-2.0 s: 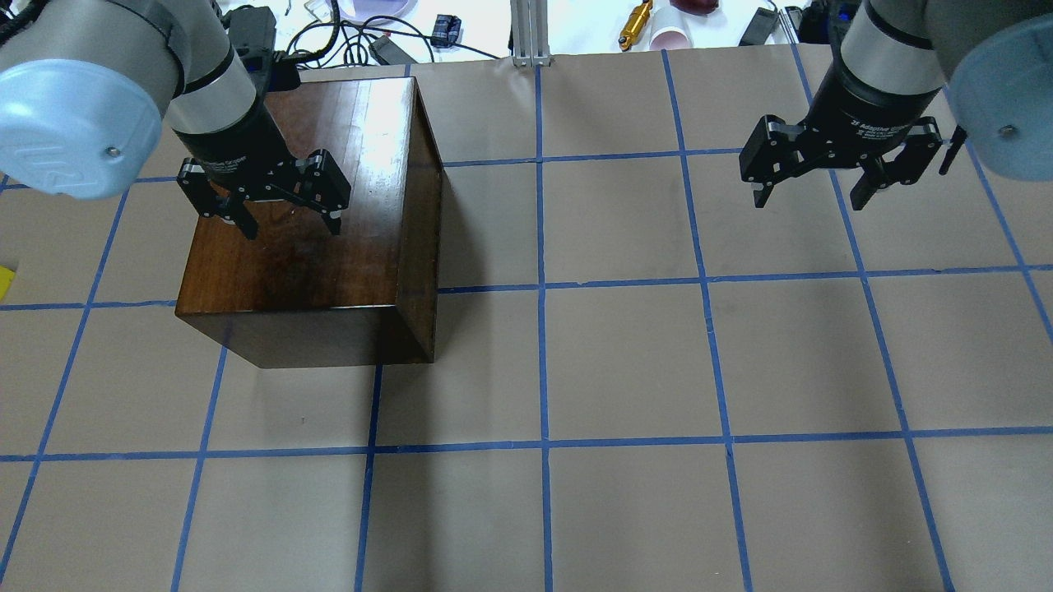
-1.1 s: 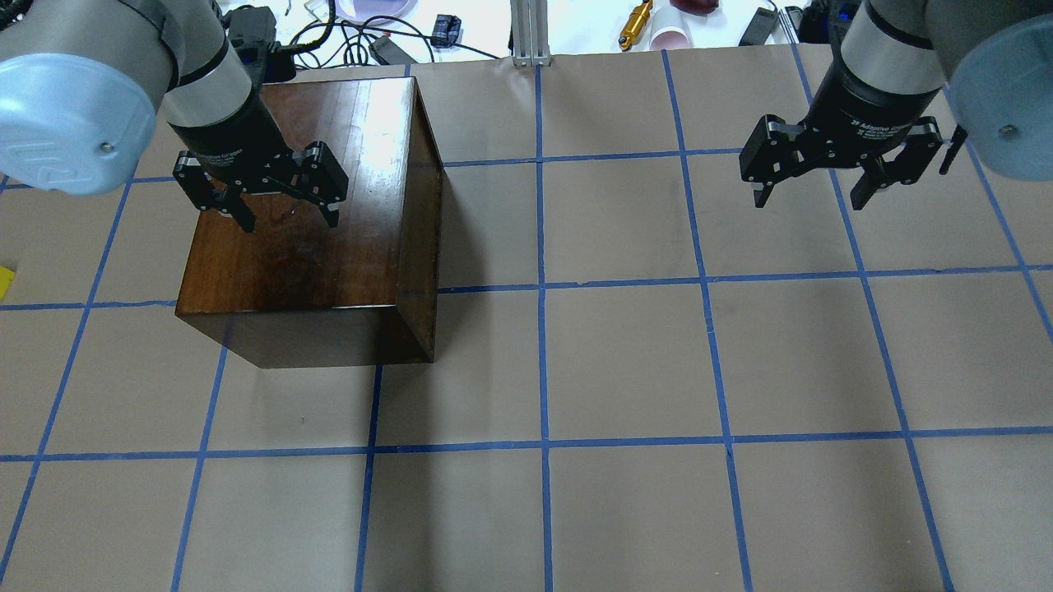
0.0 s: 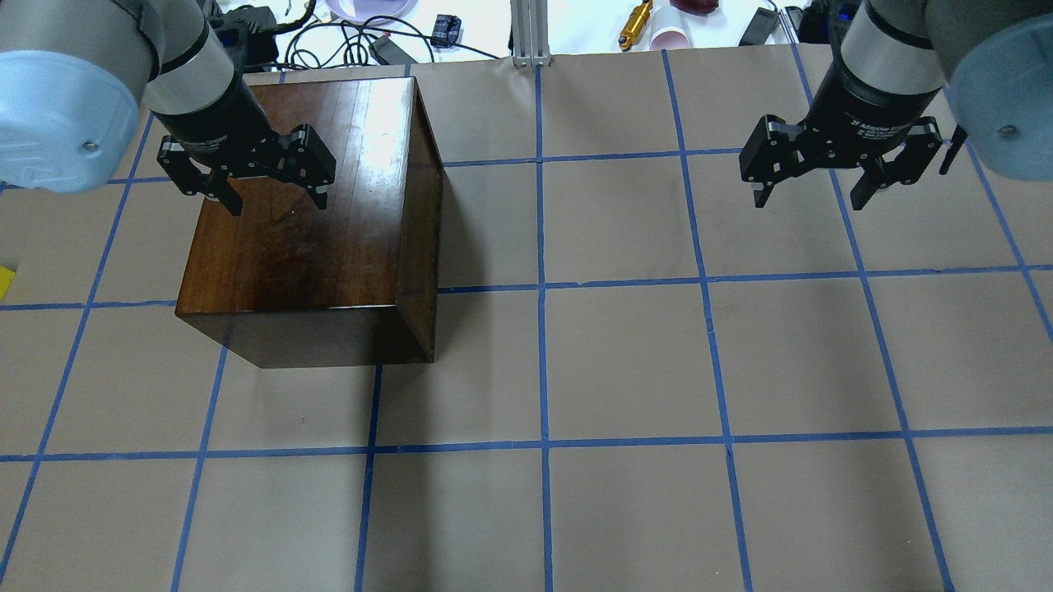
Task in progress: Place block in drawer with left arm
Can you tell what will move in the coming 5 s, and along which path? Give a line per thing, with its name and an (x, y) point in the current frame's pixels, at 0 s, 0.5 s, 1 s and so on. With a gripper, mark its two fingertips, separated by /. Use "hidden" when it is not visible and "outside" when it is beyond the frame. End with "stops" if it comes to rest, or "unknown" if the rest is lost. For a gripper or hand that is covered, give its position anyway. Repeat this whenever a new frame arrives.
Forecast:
robot's left gripper: (244, 210)/(321, 203) (183, 176)/(260, 169) (70, 151)/(142, 150) (69, 167)/(127, 163) (114, 186)/(163, 178) (145, 198)/(190, 187) (160, 204)/(202, 194) (170, 211)/(211, 201) stops

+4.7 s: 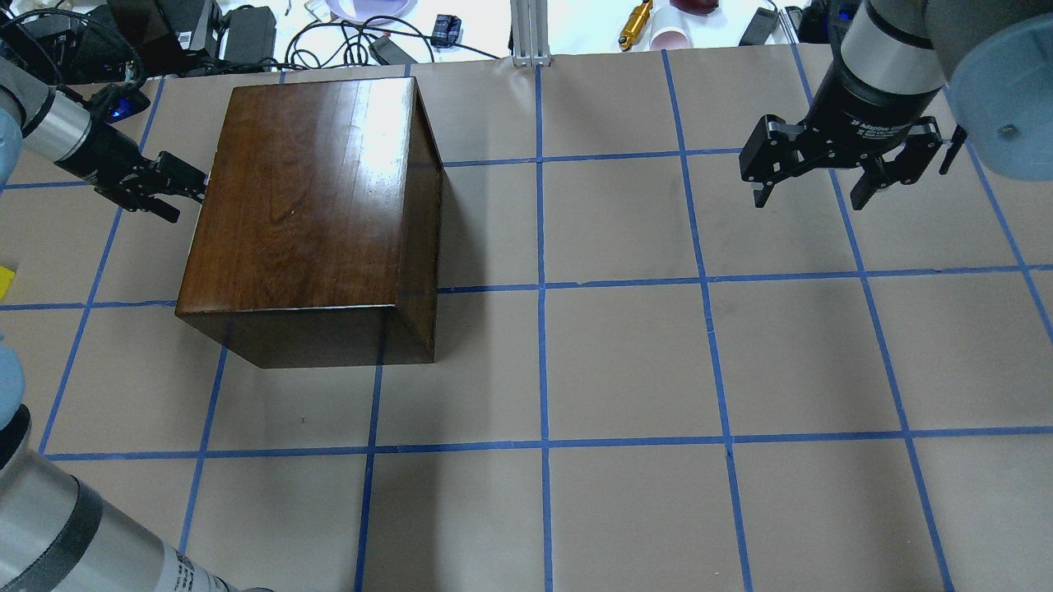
wooden drawer: (276, 217) (272, 217) (267, 217) (261, 217) (257, 218) (249, 219) (236, 220) (226, 220) (217, 220) (210, 220) (206, 220)
robot's left gripper: (180, 217)/(219, 207) (174, 214)/(213, 206) (167, 211)/(207, 206) (163, 207)/(202, 204) (157, 204)/(196, 201) (151, 206)/(190, 204) (136, 208)/(175, 207) (129, 204)/(167, 205) (116, 197)/(155, 200) (110, 194)/(148, 199) (102, 193)/(140, 199)

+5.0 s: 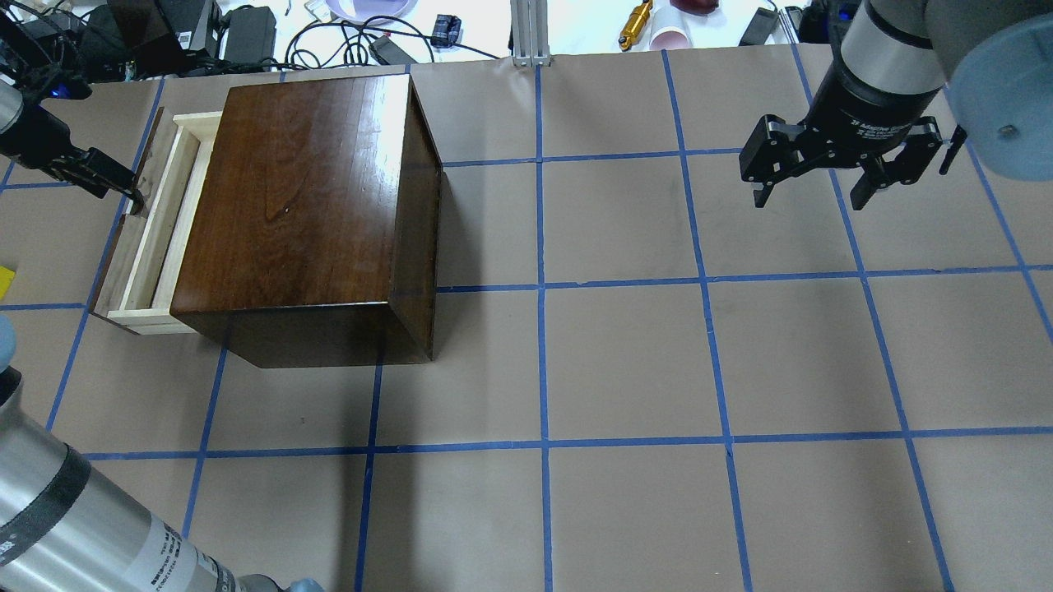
robot's left gripper: (102, 193)/(140, 199) (94, 192)/(133, 199) (86, 195)/(124, 201) (51, 187)/(92, 194) outside outside outside outside outside outside outside

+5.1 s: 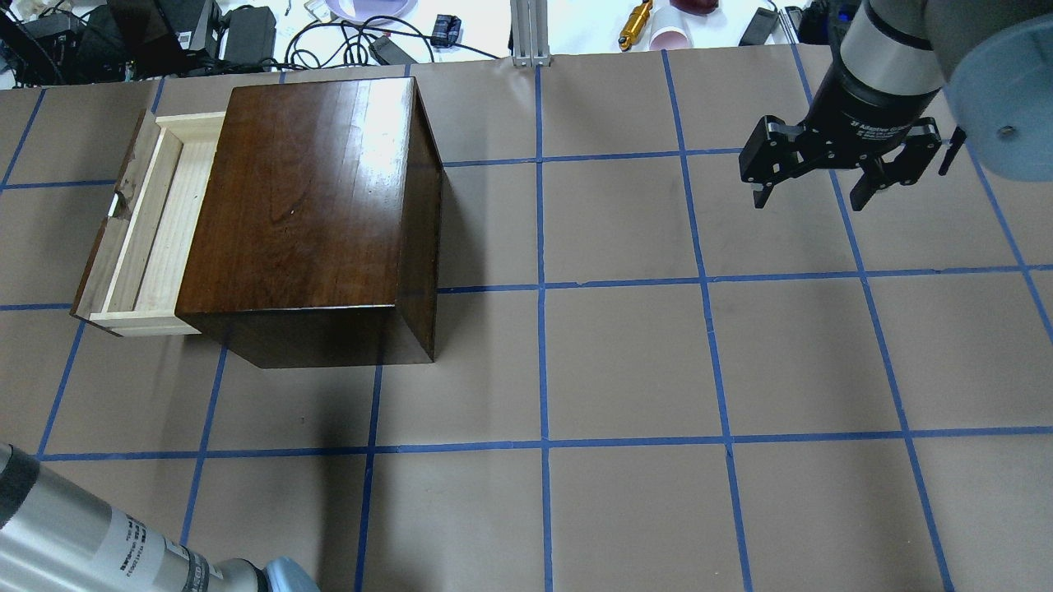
yellow block: hidden (9, 141) (71, 125) (112, 155) (154, 185) (181, 203) stops
robot's left gripper: outside outside/(12, 138) (79, 139)/(115, 138) (121, 182)/(155, 179) (158, 199)/(189, 195) (171, 209)/(202, 204) (135, 190)/(191, 181) (111, 150)/(178, 145) (204, 128)/(275, 129) (274, 164)/(346, 165) (269, 196)/(343, 197)

